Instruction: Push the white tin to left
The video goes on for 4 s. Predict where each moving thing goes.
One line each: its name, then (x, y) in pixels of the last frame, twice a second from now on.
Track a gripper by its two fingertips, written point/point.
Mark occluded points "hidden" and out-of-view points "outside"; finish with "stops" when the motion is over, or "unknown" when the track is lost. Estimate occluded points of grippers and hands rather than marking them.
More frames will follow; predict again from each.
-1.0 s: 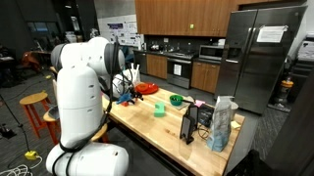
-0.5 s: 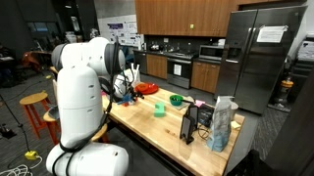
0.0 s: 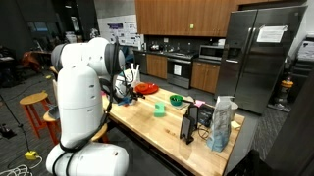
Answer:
gripper: (145, 98)/(138, 99) (145, 100)/(139, 101) (142, 102)/(134, 103) (136, 101)/(127, 100) (133, 102)/(124, 101) (129, 98)/(119, 97) (126, 85)/(116, 83) stops

